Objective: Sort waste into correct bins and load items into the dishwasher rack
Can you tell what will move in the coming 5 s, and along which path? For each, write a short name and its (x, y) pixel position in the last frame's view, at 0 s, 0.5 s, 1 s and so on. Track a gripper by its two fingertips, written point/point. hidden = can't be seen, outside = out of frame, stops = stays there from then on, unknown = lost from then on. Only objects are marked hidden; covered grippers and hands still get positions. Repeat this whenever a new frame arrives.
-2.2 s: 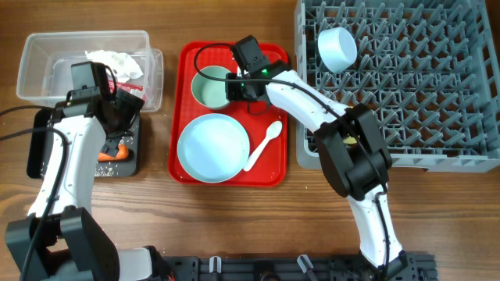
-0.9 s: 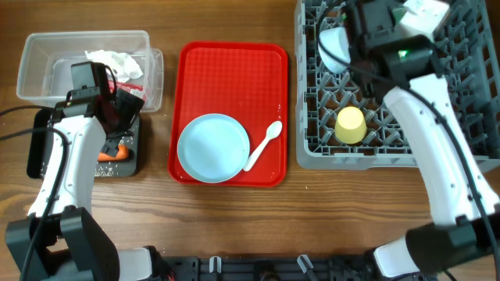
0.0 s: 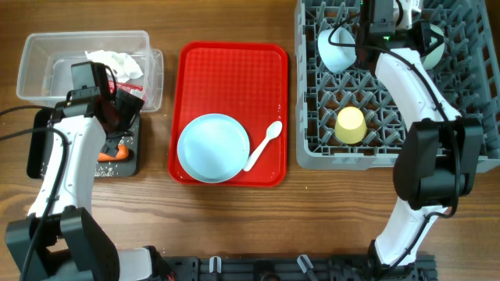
pale green bowl: (427, 46) (423, 44) (415, 45) (395, 50) (380, 54) stops
light blue plate: (213, 148) (213, 148) (213, 148) (213, 148) (213, 148) (213, 148) (213, 148) (213, 145) (214, 137) hidden hidden
robot's right gripper: (443, 39)/(443, 38) (438, 38)/(439, 38) (429, 41)/(429, 41) (376, 44)/(400, 31) (347, 25)/(381, 10) (213, 119)/(243, 103) (237, 143)/(253, 142) (242, 143)/(249, 143) (246, 141)/(247, 141) (309, 62)/(309, 62) (486, 49)/(486, 49)

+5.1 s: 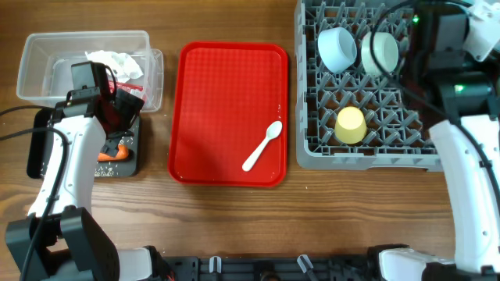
light blue plate: hidden hidden (402, 91) (390, 96) stops
robot's right gripper: (498, 55)/outside (459, 78)/(459, 78) (441, 86)/(443, 87) (421, 63)/(453, 72) (358, 89)/(391, 89) (370, 93)/(401, 94) (348, 89)/(359, 88) (371, 98)/(381, 98) (397, 79)/(409, 81) (343, 88)/(358, 87) (260, 103)/(272, 103)

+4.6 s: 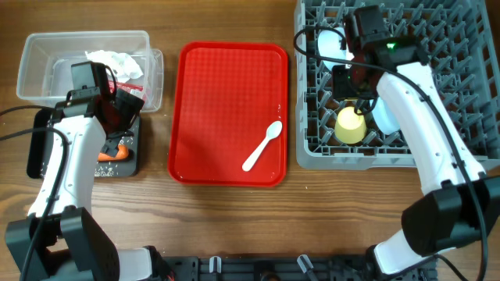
white plastic spoon: (262, 145) (262, 145) (261, 145) (258, 143) (254, 141) (260, 134) (301, 116) (313, 112) stops
robot's right gripper: (342, 91)/(357, 90) (258, 117)/(268, 119) (252, 138)/(266, 147) (259, 142)/(260, 142) (250, 131)/(263, 139) (238, 133)/(239, 133) (310, 90)/(311, 89) (317, 70)/(359, 69) (387, 85)/(442, 98) (370, 138)/(408, 144) (344, 146)/(382, 142)

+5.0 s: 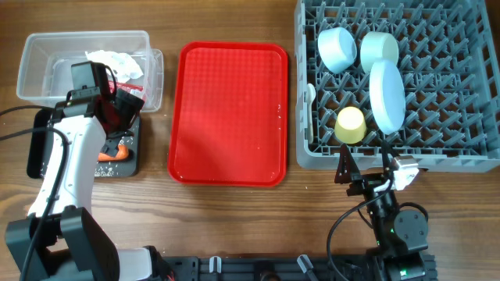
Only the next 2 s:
robot's left gripper: (115, 142)/(134, 108) (112, 125)/(135, 90) (90, 136)/(125, 120) (120, 143)/(161, 140) (128, 149)/(167, 146)

